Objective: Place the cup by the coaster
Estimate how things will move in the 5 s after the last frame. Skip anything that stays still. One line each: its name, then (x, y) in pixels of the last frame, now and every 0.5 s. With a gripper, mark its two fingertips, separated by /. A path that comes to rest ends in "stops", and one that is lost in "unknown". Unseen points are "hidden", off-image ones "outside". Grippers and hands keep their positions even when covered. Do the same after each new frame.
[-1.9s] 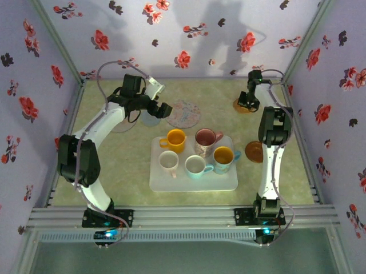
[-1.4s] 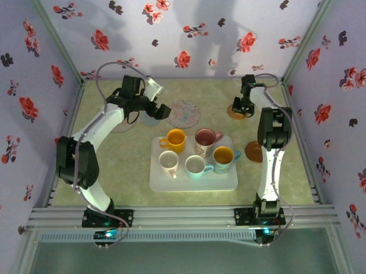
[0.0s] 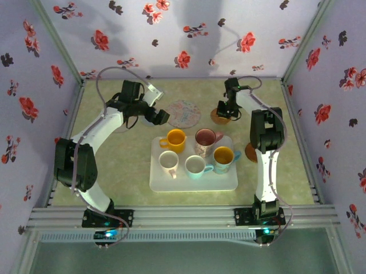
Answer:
robot's left gripper: (156, 104)/(169, 115) (156, 104)/(169, 115) (156, 104)/(169, 115) (156, 104)/(169, 115) (156, 101)/(169, 113) (158, 99)/(171, 114) (165, 112)/(175, 128) (167, 114)/(177, 130) (171, 114)/(181, 130) (173, 114)/(183, 129) (174, 112)/(183, 127)
robot's right gripper: (221, 117)/(221, 117) (221, 117)/(221, 118) (221, 118)/(221, 118) (221, 114)/(221, 114) (224, 101)/(225, 101) (237, 107)/(237, 107) (246, 129)/(247, 129) (256, 148)/(257, 148) (259, 150)/(260, 151) (259, 153)/(260, 153) (257, 147)/(258, 147)

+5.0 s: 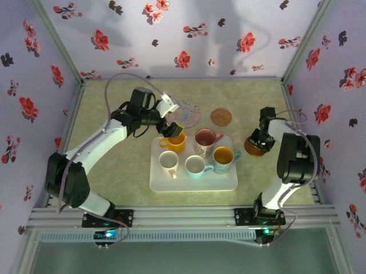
dark brown wooden coaster: (256, 146) (252, 135) (250, 128) (248, 122) stops
robot's left gripper: (174, 112)/(183, 128) (172, 112)/(183, 128) (172, 112)/(182, 128) (171, 112)/(182, 128) (171, 112)/(182, 128) (169, 113)/(180, 130) (166, 109)/(177, 126) (160, 108)/(173, 125) (150, 120)/(165, 133) (146, 139)/(163, 145) (151, 161)/(168, 166)
robot's right gripper: (257, 147)/(258, 147) (254, 136)/(254, 136) (250, 127)/(250, 127) (248, 123)/(249, 123) (247, 121)/(248, 121) (246, 119)/(247, 120) (245, 106)/(252, 109) (237, 104)/(253, 109) (227, 114)/(246, 117) (212, 133)/(230, 131) (203, 151)/(220, 146)

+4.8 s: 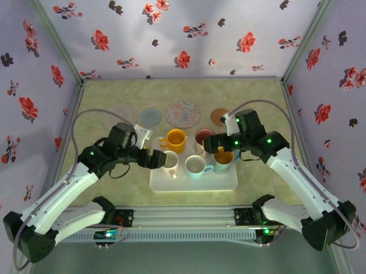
robot's left gripper: (150, 151)/(166, 157) (153, 168)/(171, 174) (155, 175)/(175, 179) (158, 173)/(179, 176) (151, 171)/(171, 175) (147, 172)/(167, 177) (154, 174)/(171, 179) (157, 173)/(171, 177) (159, 174)/(170, 177) (161, 174)/(168, 176) (162, 174)/(166, 176)
robot's right gripper: (205, 144)/(222, 141) (202, 156)/(218, 149) (202, 166)/(216, 155) (203, 168)/(216, 155) (203, 166)/(217, 153) (202, 164)/(216, 152) stops

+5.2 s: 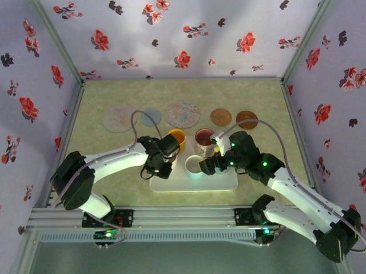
cream white mug: (168, 162) (164, 158) (154, 150) (144, 138) (135, 129) (126, 119) (120, 112) (119, 111) (118, 110) stops
robot's left gripper: (162, 174)/(165, 175) (159, 173)/(162, 174) (148, 166)/(151, 167) (137, 151)/(140, 152) (128, 138)/(131, 138) (123, 130)/(126, 130) (121, 123)/(123, 122) (119, 120)/(121, 120) (117, 121)/(119, 120) (116, 122)/(118, 122) (114, 122)/(120, 121)
robot's right gripper: (200, 162)/(214, 150) (200, 162)/(214, 150) (195, 152)/(209, 139) (186, 143)/(200, 130) (177, 139)/(189, 125) (162, 132)/(173, 117) (152, 125)/(164, 113) (152, 122)/(166, 111) stops

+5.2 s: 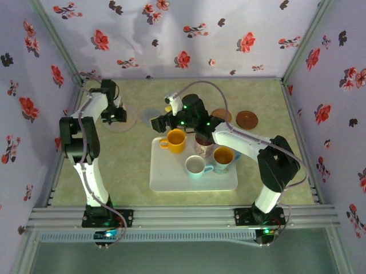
robot's left gripper: (112, 122)/(122, 121) (105, 116)/(123, 115) (99, 105)/(120, 104) (97, 94)/(120, 97) (122, 100)/(140, 110) (144, 111)/(158, 125) (155, 125)/(165, 141) (160, 133)/(168, 148) (161, 135)/(169, 149) (162, 137)/(170, 150) (164, 143)/(170, 154)
robot's right gripper: (152, 121)/(166, 110) (152, 121)/(166, 111) (154, 119)/(170, 108) (163, 121)/(179, 108) (171, 127)/(187, 113) (187, 131)/(205, 118) (192, 139)/(209, 128) stops

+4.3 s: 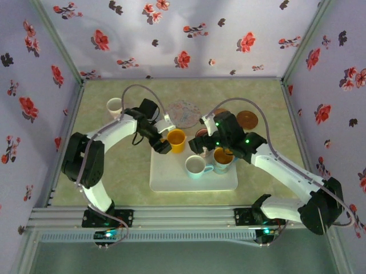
yellow mug: (174, 141) (174, 141) (174, 141) (174, 141) (174, 141) (174, 141) (174, 140) (174, 140) (173, 131) (171, 123) (170, 114)
robot's left gripper: (162, 136)/(170, 149) (163, 141)/(171, 153) (164, 146)/(170, 156) (164, 144)/(172, 154) (164, 145)/(172, 155) (165, 147)/(171, 153) (166, 148)/(170, 152) (168, 149)/(169, 151) (167, 148)/(169, 150) (166, 142)/(168, 144) (164, 124)/(166, 126)

